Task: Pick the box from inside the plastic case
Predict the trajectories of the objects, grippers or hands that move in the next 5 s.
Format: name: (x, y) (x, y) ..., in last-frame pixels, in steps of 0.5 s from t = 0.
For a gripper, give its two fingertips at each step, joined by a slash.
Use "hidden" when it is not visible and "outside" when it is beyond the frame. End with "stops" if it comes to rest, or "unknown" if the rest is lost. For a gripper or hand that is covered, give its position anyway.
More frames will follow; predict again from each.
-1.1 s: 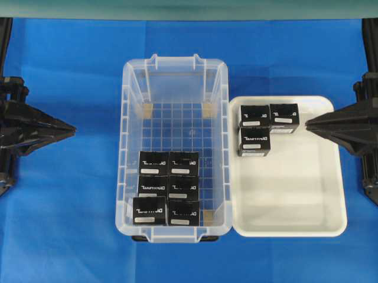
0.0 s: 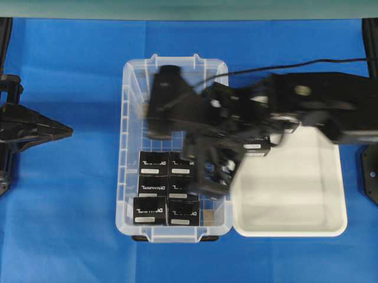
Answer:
small black box with white label: (149, 210) (149, 210) (149, 210) (149, 210) (150, 209) (150, 197) (150, 181) (151, 164) (212, 127) (291, 121) (298, 139)
robot's left gripper: (61, 123)/(61, 123) (60, 123)/(60, 123) (54, 121)/(54, 121) (53, 122)/(53, 122) (47, 121)/(47, 121) (45, 121)/(45, 121) (45, 121)/(45, 121) (45, 121)/(45, 121) (38, 117)/(38, 117) (35, 113)/(35, 113) (34, 109)/(34, 109)
robot's right gripper: (183, 159)/(183, 158) (163, 184)/(162, 177) (155, 207)/(152, 166) (148, 228)/(146, 188) (145, 228)/(145, 190) (144, 208)/(145, 171) (144, 207)/(145, 172) (145, 193)/(145, 166) (202, 138)/(196, 106) (305, 139)/(304, 110) (294, 157)/(292, 131)

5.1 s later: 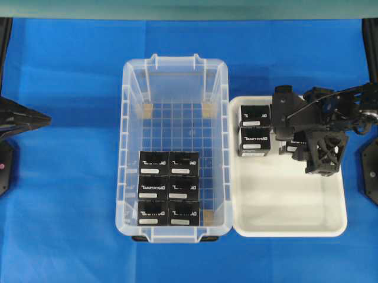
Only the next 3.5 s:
small black box with white label: (296, 143) (289, 144) (287, 145) stops
robot's right gripper: (292, 159)/(291, 133) (282, 161)/(281, 136) (279, 160)/(278, 135) (276, 162)/(274, 126) (276, 148)/(274, 108) (289, 130)/(291, 83) (307, 136)/(307, 86) (317, 140)/(315, 89)

